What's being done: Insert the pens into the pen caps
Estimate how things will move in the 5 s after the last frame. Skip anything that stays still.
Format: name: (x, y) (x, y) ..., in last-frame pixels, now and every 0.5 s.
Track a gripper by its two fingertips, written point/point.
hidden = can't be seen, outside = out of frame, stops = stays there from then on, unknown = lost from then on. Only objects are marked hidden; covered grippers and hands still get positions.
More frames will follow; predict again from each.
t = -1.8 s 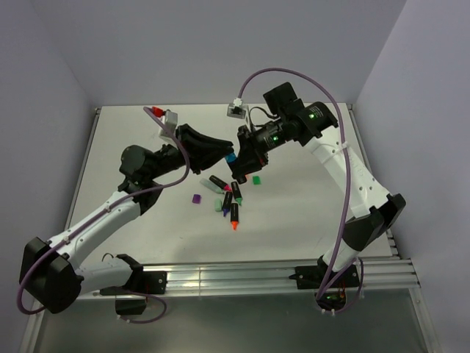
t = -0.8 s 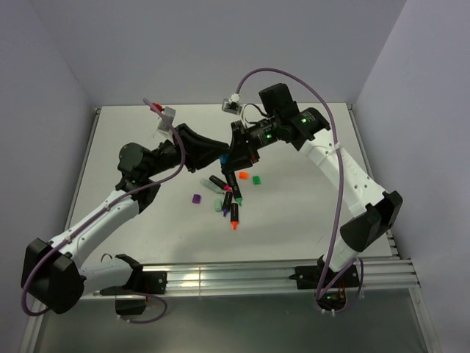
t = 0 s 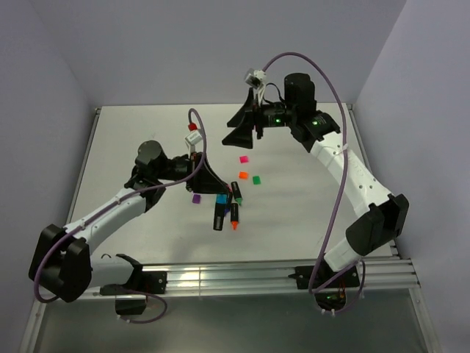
black highlighter with blue cap: (220, 213) (209, 178) (209, 171) (210, 166) (210, 163) (212, 162) (213, 161) (214, 158) (214, 150) (213, 143) (213, 145)
robot's left gripper: (228, 189)/(228, 190) (212, 155)/(212, 156) (210, 145)/(210, 146) (210, 141)/(210, 142) (209, 142)/(209, 143) (213, 146)/(213, 147) (215, 148)/(215, 148) (208, 144)/(211, 147) (202, 144)/(203, 148) (210, 151)/(210, 154) (210, 146)/(210, 148)
robot's right gripper: (222, 141)/(227, 125) (238, 144)/(242, 133) (221, 168)/(222, 156) (209, 178)/(209, 167) (208, 173)/(208, 172) (210, 176)/(210, 174) (212, 176)/(212, 175) (213, 165)/(213, 163) (211, 159)/(211, 158) (209, 152)/(209, 150) (209, 156)/(209, 154)

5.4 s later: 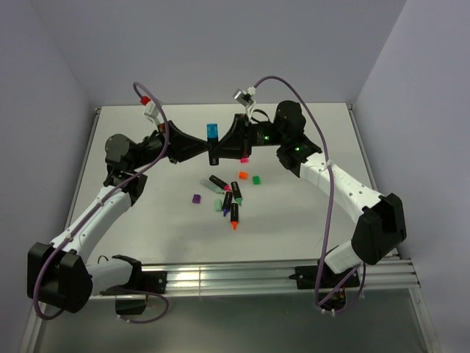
black highlighter with blue cap: (213, 144) (207, 142) (172, 132) (149, 146) (140, 152) (137, 151) (144, 151) (151, 151) stops
robot's left gripper: (211, 145)/(211, 145) (206, 143)/(206, 143) (171, 124)/(171, 124) (146, 151)/(146, 151) (139, 153)/(139, 153) (138, 150)/(138, 150) (144, 150)/(148, 150) (151, 151)/(161, 151) (154, 113)/(168, 118) (151, 134)/(163, 134) (146, 132)/(161, 132)
robot's right gripper: (209, 155)/(209, 153) (208, 159)/(208, 152) (221, 156)/(229, 148) (232, 158)/(241, 149) (233, 159)/(242, 150) (233, 160)/(242, 152) (233, 161)/(242, 152) (233, 161)/(243, 153) (249, 166)/(264, 156) (243, 172)/(251, 168) (235, 182)/(244, 179)

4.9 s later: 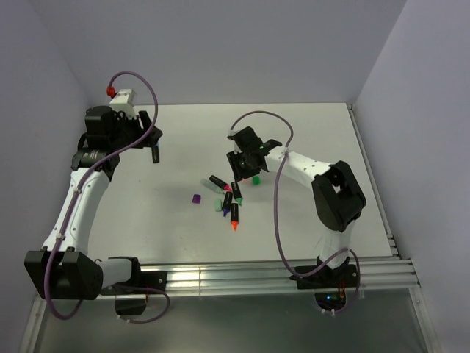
black highlighter with green tip: (237, 193) (237, 193) (239, 193) (241, 193) (236, 187) (232, 182) (229, 186) (228, 170) (228, 146) (233, 138) (243, 140)
robot's left gripper: (146, 132)/(160, 132) (146, 132)/(161, 133) (147, 135)/(163, 135) (154, 135)/(168, 143) (200, 171)/(197, 185) (227, 188)/(219, 196) (230, 187)/(223, 194) (232, 187)/(229, 190) (235, 172)/(234, 176) (223, 107)/(224, 110) (248, 132)/(248, 133)
robot's right gripper: (235, 181)/(244, 177) (232, 190)/(242, 185) (233, 194)/(242, 190) (236, 192)/(242, 190) (233, 169)/(239, 167) (225, 181)/(231, 180) (222, 185)/(228, 185) (221, 184)/(227, 184) (227, 162)/(244, 162) (267, 149)/(276, 140) (251, 159)/(255, 147)

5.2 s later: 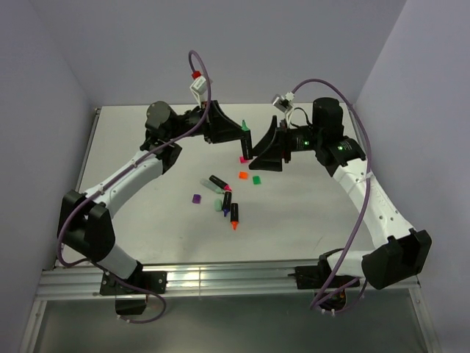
black highlighter with green tip: (246, 140) (250, 141) (253, 141) (253, 138) (258, 136) (285, 131) (304, 128) (314, 128) (316, 130) stops
robot's left gripper: (248, 133)/(248, 134) (255, 133)/(255, 134) (255, 134)/(255, 134) (252, 131)/(252, 131) (254, 131)/(254, 132) (220, 96)/(237, 102) (233, 133)/(254, 137) (245, 161)/(267, 159) (244, 173)/(260, 170) (250, 176)/(264, 174) (250, 178)/(262, 176)
robot's right gripper: (249, 165)/(249, 153) (244, 159)/(245, 154) (243, 152)/(243, 150) (244, 152)/(244, 150) (246, 152)/(246, 151) (278, 142)/(279, 142) (297, 138)/(300, 137) (307, 139)/(310, 138) (311, 140)/(314, 140) (311, 144)/(314, 143) (311, 145)/(314, 144)

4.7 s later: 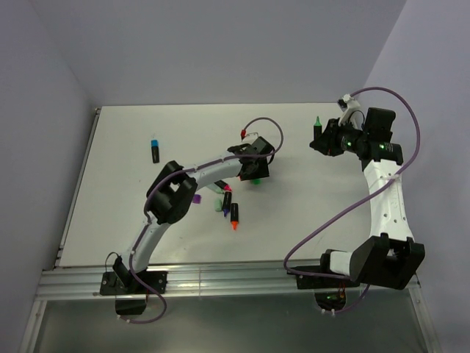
black highlighter with green tip: (317, 132) (319, 133) (320, 133) (319, 134) (296, 133) (256, 123) (235, 111) (232, 113) (234, 110) (237, 108) (240, 107)
bright green pen cap: (256, 179) (256, 179) (256, 179) hidden hidden (223, 76) (228, 75) hidden hidden hidden hidden
robot's left gripper: (249, 178)/(263, 176) (251, 178)/(261, 177) (251, 178)/(260, 178) (253, 176)/(259, 177) (217, 92)/(224, 91) (219, 69)/(226, 69) (227, 67)/(234, 67) (231, 70)/(239, 70) (232, 73)/(240, 73) (236, 78)/(244, 78) (237, 83)/(244, 83)
robot's right gripper: (311, 144)/(313, 143) (311, 145)/(314, 144) (313, 145)/(315, 144) (311, 146)/(314, 145) (289, 145)/(291, 144) (242, 134)/(244, 132) (225, 126)/(228, 125) (223, 126)/(225, 126) (226, 123)/(229, 122) (228, 120)/(231, 120) (231, 120)/(234, 120)

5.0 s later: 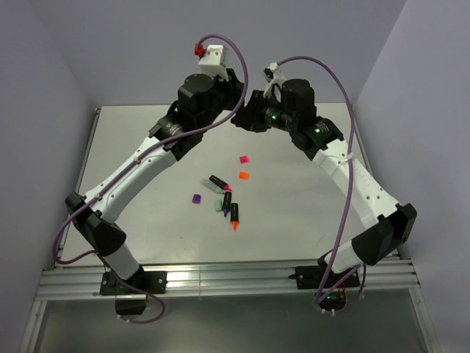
black highlighter with green tip: (240, 107) hidden (241, 87) (238, 89) (233, 115) (227, 142) (229, 150) (228, 150) (227, 150) stops
bright green pen cap: hidden hidden (240, 73) (236, 76) (229, 103) (223, 129) (223, 138) (222, 138) (221, 138) stops
robot's left gripper: (237, 84)/(245, 85) (236, 84)/(244, 84) (219, 80)/(241, 83) (180, 76)/(202, 85) (181, 83)/(189, 92) (199, 95)/(205, 104) (191, 101)/(194, 107) (206, 123)/(205, 125) (214, 124)/(214, 126) (221, 127)/(221, 128) (221, 130)/(221, 131)
robot's right gripper: (232, 120)/(235, 120) (234, 116)/(237, 115) (235, 99)/(238, 97) (232, 102)/(234, 100) (231, 145)/(231, 143) (224, 160)/(225, 158) (227, 165)/(228, 163) (226, 166)/(227, 163) (224, 166)/(224, 164) stops

